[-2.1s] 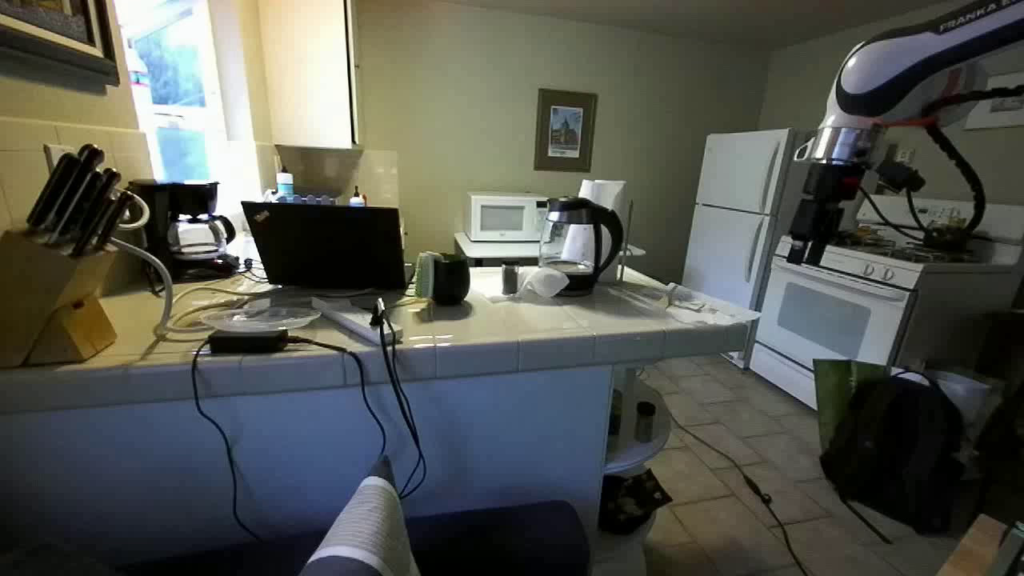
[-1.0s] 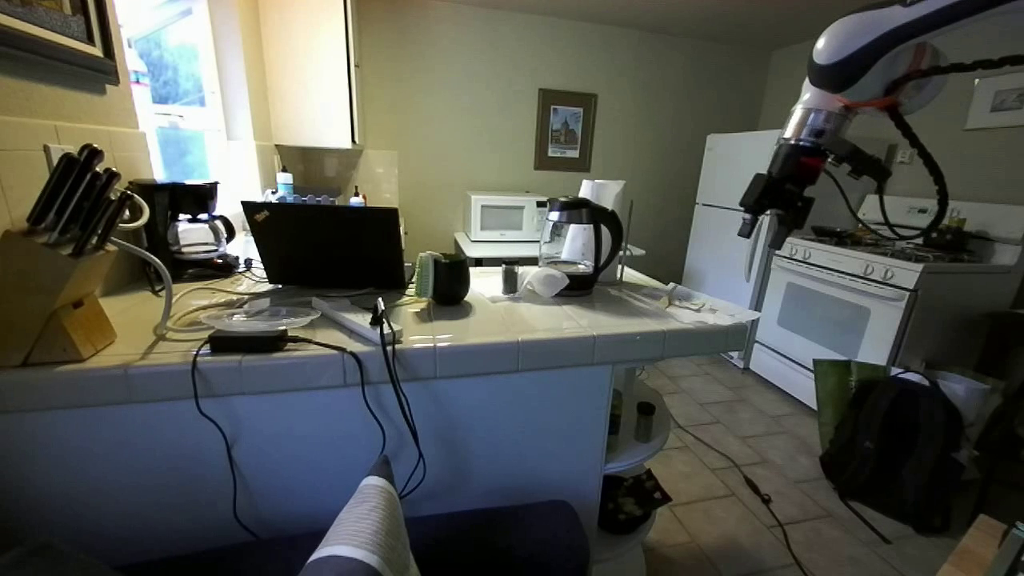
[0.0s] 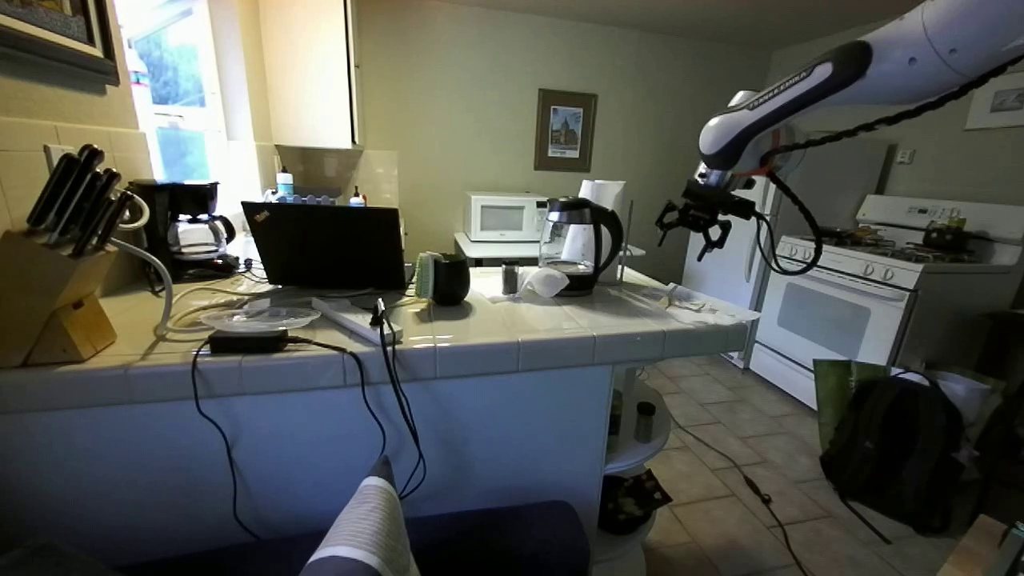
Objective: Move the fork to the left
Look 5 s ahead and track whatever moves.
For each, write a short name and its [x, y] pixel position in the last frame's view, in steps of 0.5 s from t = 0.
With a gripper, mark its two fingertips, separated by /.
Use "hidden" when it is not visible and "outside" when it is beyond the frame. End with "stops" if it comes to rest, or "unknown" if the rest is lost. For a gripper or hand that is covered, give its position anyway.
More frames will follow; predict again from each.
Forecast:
gripper: [698, 260]/[662, 248] [707, 278]/[671, 267] [696, 282]/[664, 272] [687, 290]/[667, 284] [680, 293]/[671, 290] [680, 296]/[671, 293] [678, 296]/[670, 294] [671, 291]/[661, 288] [671, 296]/[658, 292] [676, 297]/[657, 292] [682, 296]/[663, 292]

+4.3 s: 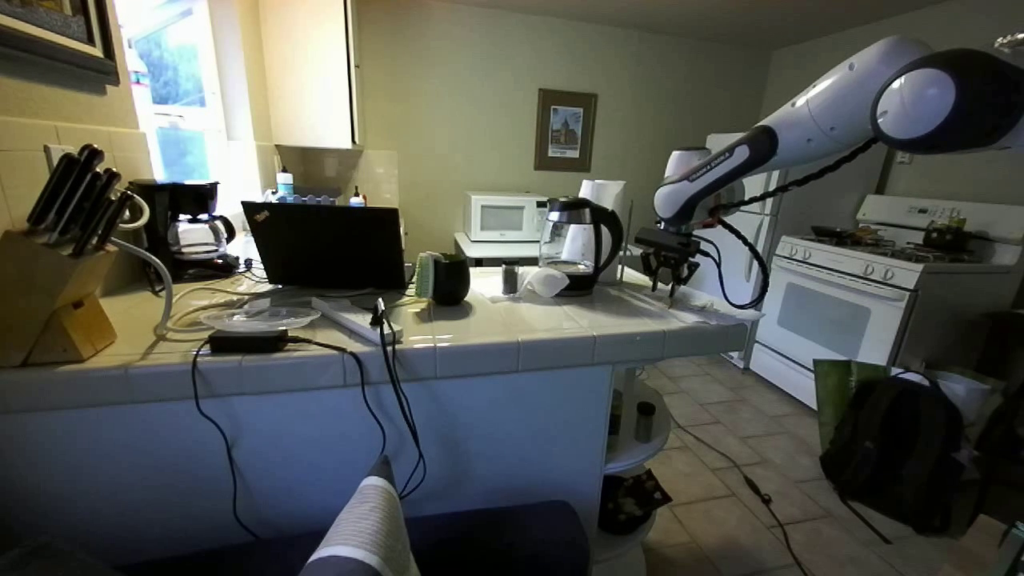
cream plastic fork: [664, 299] [665, 299] [667, 299] [666, 294] [647, 289] [612, 287] [577, 285] [550, 296] [542, 309] stops
gripper: [673, 296]/[656, 291] [680, 296]/[661, 292] [680, 298]/[667, 296] [675, 297]/[670, 296] [673, 279]/[668, 278] [641, 271]/[636, 270] [586, 277]/[583, 275] [549, 297]/[548, 295] [545, 306]/[543, 304] [547, 306]/[540, 299] [558, 267]/[533, 257]

